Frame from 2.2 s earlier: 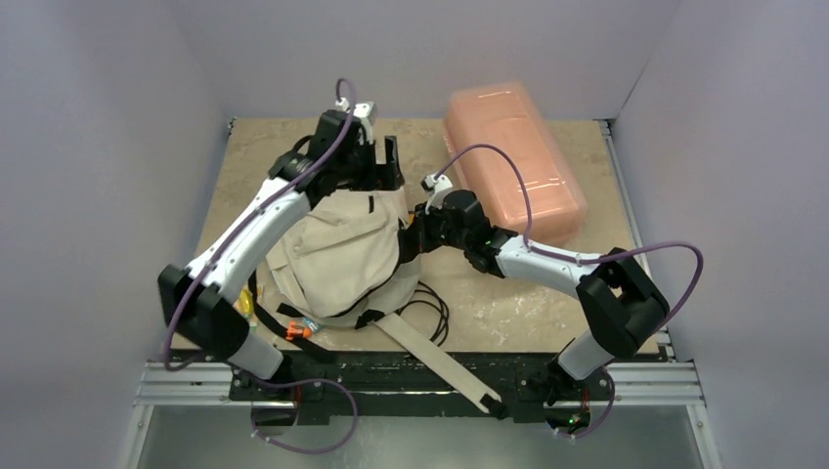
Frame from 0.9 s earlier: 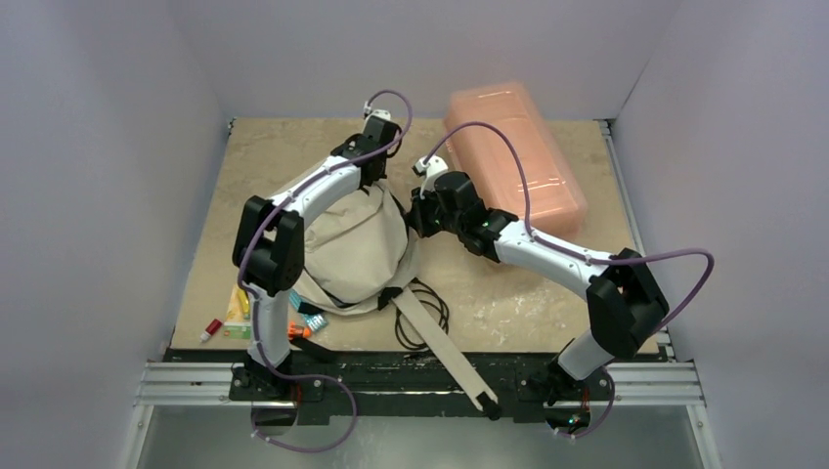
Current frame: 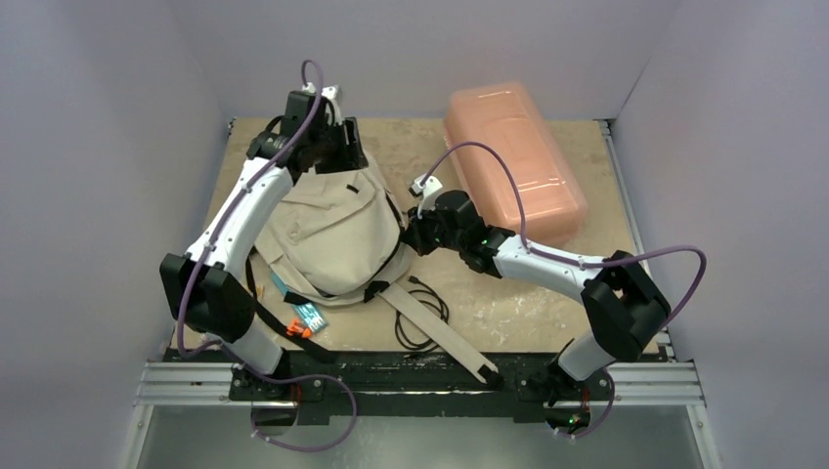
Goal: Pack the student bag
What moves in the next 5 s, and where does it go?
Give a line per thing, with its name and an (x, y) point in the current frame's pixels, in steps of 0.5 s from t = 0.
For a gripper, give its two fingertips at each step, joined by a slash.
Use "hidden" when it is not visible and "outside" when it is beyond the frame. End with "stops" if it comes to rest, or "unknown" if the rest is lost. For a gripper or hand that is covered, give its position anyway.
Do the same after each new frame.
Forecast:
beige backpack: (333, 233) (334, 240) (337, 240) (339, 238) (334, 243) (336, 237) (330, 232) (332, 232) (332, 234) (336, 237) (346, 245)
robot's left gripper: (347, 167)/(368, 165) (383, 205)/(408, 205) (388, 192)/(389, 192) (377, 174)/(378, 174) (380, 185)/(388, 186) (383, 243)/(401, 255) (384, 263)/(396, 270) (363, 248)/(365, 249) (358, 243)/(360, 244) (375, 251)/(377, 252) (371, 250)/(398, 255)
robot's right gripper: (402, 238)/(402, 238) (408, 235)/(409, 235) (382, 287)/(382, 287) (408, 260)/(411, 259) (393, 227)/(415, 214) (405, 231)/(421, 221) (409, 245)/(422, 232) (411, 249)/(420, 239) (408, 241)/(409, 241) (406, 255)/(406, 255) (400, 260)/(409, 255)

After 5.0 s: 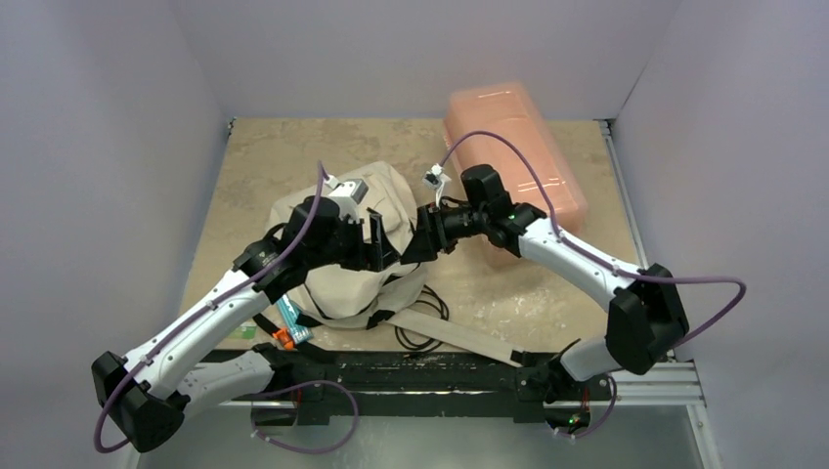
robot's left gripper: (373, 252)/(399, 256) (384, 249)/(406, 249) (388, 245)/(405, 247) (399, 242)/(418, 249) (409, 251)/(417, 255) (407, 257)/(414, 260) (405, 265)/(405, 266) (390, 285)/(391, 285) (392, 280)/(393, 280) (395, 277)/(395, 277) (374, 279)/(376, 279)
robot's right gripper: (402, 259)/(412, 253) (408, 220)/(428, 217) (409, 236)/(409, 236) (403, 234)/(403, 234) (402, 234)/(402, 234) (402, 234)/(402, 234) (399, 232)/(400, 232) (390, 219)/(390, 219) (393, 205)/(419, 202) (394, 254)/(413, 261) (406, 246)/(407, 246)

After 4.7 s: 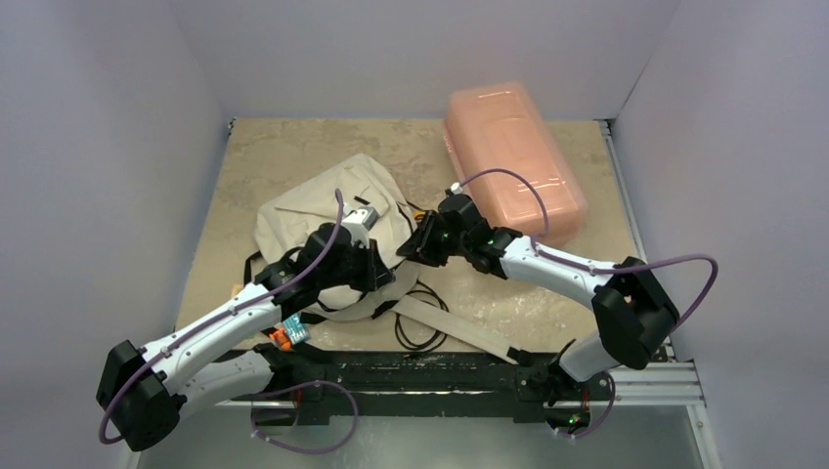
beige backpack: (337, 237) (339, 232) (340, 231) (341, 231) (343, 230) (351, 226) (353, 224) (354, 225) (360, 228) stops
robot's left gripper: (393, 277)/(394, 277) (353, 280)/(355, 280) (373, 283)/(374, 283) (378, 284)/(379, 284) (344, 280)/(345, 280) (350, 281)/(352, 281) (372, 283)/(373, 283) (338, 282)/(339, 281) (299, 284)/(328, 272) (354, 167)/(378, 163) (343, 175)/(366, 171)
robot's right gripper: (399, 251)/(406, 255) (404, 225)/(405, 225) (391, 234)/(421, 233) (388, 257)/(394, 259) (409, 244)/(410, 244) (400, 224)/(425, 227) (388, 255)/(407, 267) (402, 261)/(402, 261) (409, 257)/(410, 257) (412, 255)/(426, 252) (374, 187)/(391, 191)

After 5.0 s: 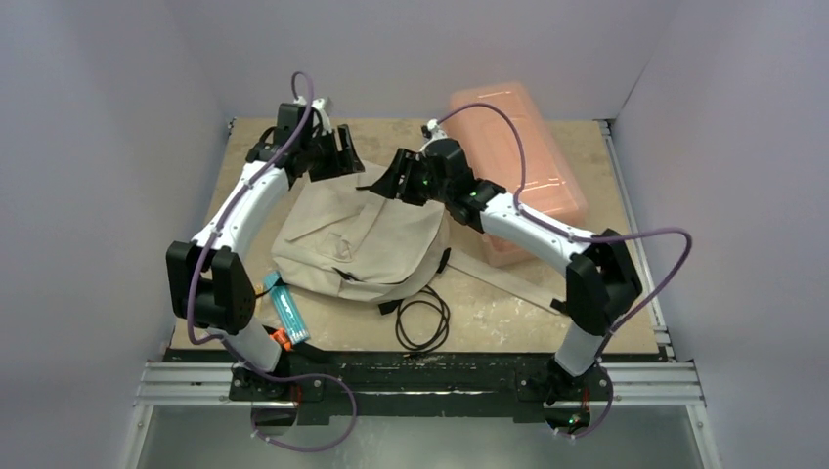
robot's left gripper: (341, 174)/(364, 169) (355, 185)/(372, 180) (371, 187)/(375, 185) (370, 188)/(370, 188) (365, 210)/(366, 210) (344, 250)/(345, 250) (318, 280)/(342, 270) (248, 246)/(276, 235) (253, 267)/(282, 259) (245, 275)/(275, 268) (248, 276)/(278, 269)
robot's right gripper: (373, 188)/(390, 193) (372, 196)/(386, 202) (384, 186)/(394, 192) (375, 180)/(393, 189) (382, 182)/(382, 182) (382, 181)/(383, 181) (376, 165)/(400, 166) (318, 263)/(346, 250) (278, 329)/(308, 315) (265, 317)/(295, 300) (280, 312)/(301, 297)

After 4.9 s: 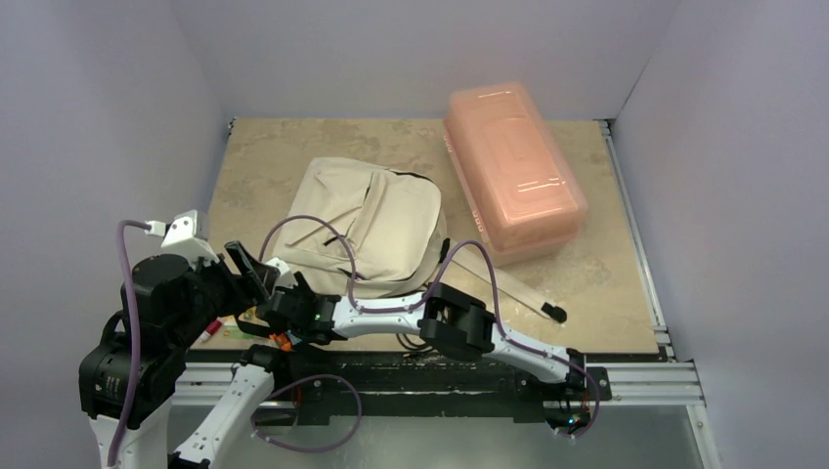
blue pencil pack: (284, 310) (285, 305) (308, 298) (342, 311) (364, 308) (364, 277) (364, 265) (367, 259) (371, 258) (378, 244) (390, 206)
robot's left gripper: (247, 276)/(277, 269) (252, 277)/(281, 270) (257, 270)/(285, 263) (300, 261)/(323, 249) (317, 292)/(335, 270) (335, 269)/(348, 245) (350, 240)/(352, 237) (365, 221)/(368, 219) (380, 231)/(381, 231) (397, 229)/(398, 230) (364, 203)/(382, 206)
robot's right gripper: (277, 313)/(300, 297) (298, 309)/(310, 297) (323, 306)/(331, 294) (349, 322)/(354, 310) (369, 322)/(375, 309) (359, 281)/(369, 272) (355, 269)/(366, 260) (358, 283)/(386, 257) (378, 263)/(388, 245) (376, 262)/(377, 257) (381, 252)/(382, 251)

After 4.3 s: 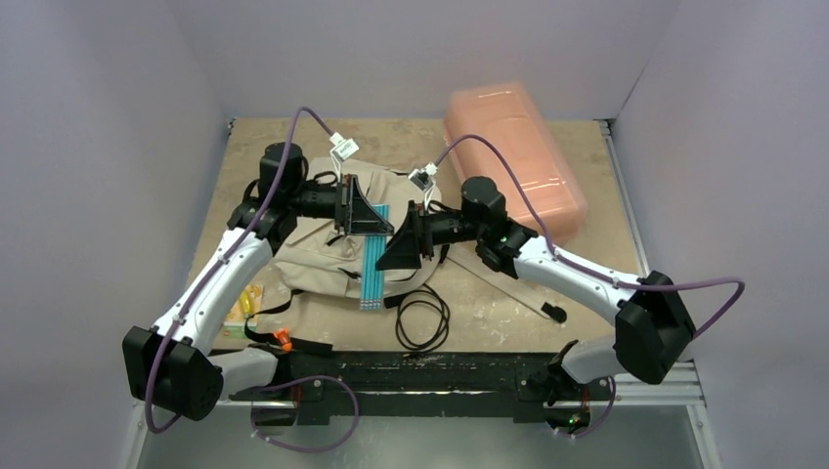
blue pencil pack: (374, 257) (386, 218) (398, 180) (409, 144) (420, 147) (424, 148) (419, 149) (421, 148) (421, 149) stops
robot's left gripper: (393, 229)/(393, 230) (393, 226)/(396, 228) (319, 188)/(343, 182) (339, 182)/(365, 180) (347, 182)/(372, 183) (346, 192)/(370, 194) (353, 200)/(378, 204) (390, 219)/(405, 217) (348, 192)/(373, 190) (356, 205)/(383, 208) (359, 207)/(373, 209)
robot's right gripper: (376, 264)/(379, 255) (375, 262)/(375, 261) (393, 183)/(396, 184) (406, 146)/(409, 147) (417, 148)/(420, 150) (421, 148)/(424, 150) (415, 151)/(418, 153) (416, 152)/(419, 154) stops

